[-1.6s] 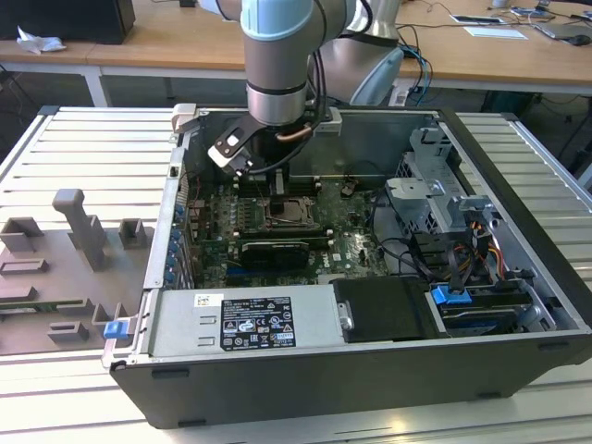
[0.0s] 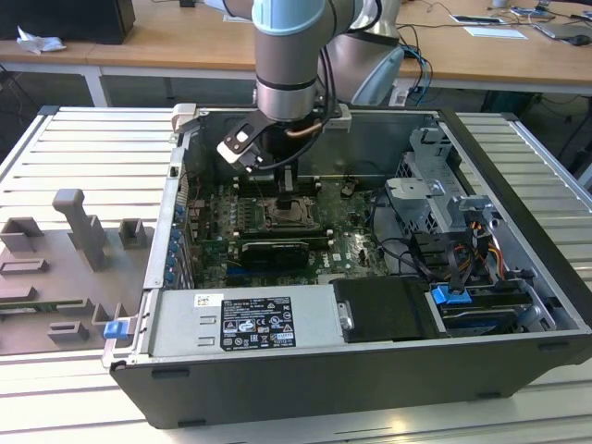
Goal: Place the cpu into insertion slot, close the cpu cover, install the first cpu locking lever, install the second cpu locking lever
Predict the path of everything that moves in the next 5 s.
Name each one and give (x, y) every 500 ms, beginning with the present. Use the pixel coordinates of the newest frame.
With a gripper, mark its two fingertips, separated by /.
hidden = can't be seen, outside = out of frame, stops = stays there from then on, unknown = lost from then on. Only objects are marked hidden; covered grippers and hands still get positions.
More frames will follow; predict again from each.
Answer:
gripper: (284, 209)/(284, 209) (285, 209)/(285, 209) (286, 208)/(286, 208) (286, 206)/(286, 206) (286, 203)/(286, 203) (286, 202)/(286, 201) (286, 200)/(286, 200) (287, 197)/(286, 196) (287, 192)/(287, 191) (287, 184)/(287, 183) (288, 183)/(288, 183)

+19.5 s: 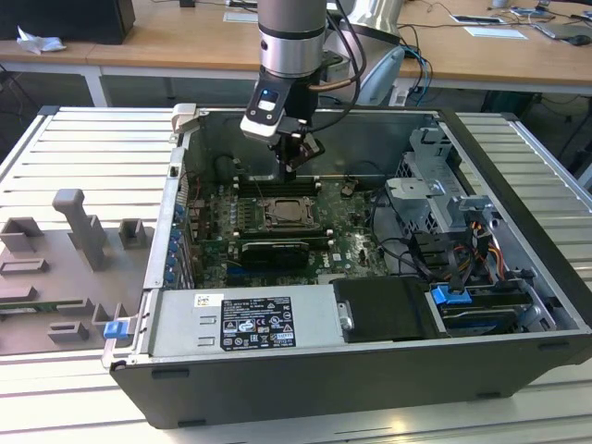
gripper: (288, 182)/(287, 182) (287, 182)/(287, 182) (287, 181)/(287, 181) (287, 181)/(287, 181) (287, 181)/(287, 181) (287, 181)/(286, 181) (286, 181)/(286, 181) (286, 181)/(285, 181) (285, 181)/(284, 181) (278, 181)/(277, 181) (272, 181)/(272, 181)

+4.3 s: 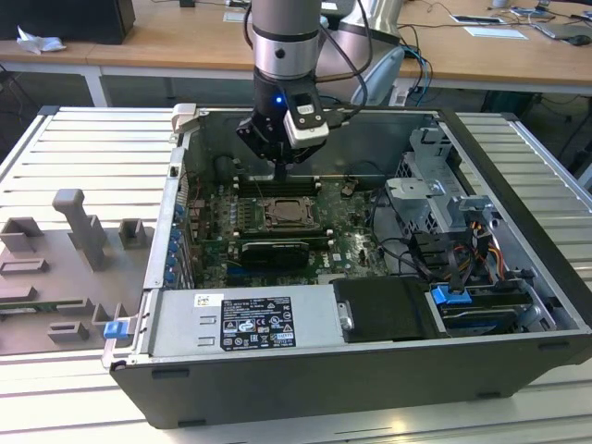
gripper: (280, 181)/(280, 181) (274, 181)/(274, 181) (270, 181)/(270, 181) (265, 182)/(264, 182) (264, 183)/(263, 183) (261, 183)/(261, 183) (259, 183)/(258, 183) (256, 183)/(256, 183) (252, 183)/(252, 183) (246, 184)/(246, 184) (243, 183)/(243, 183)

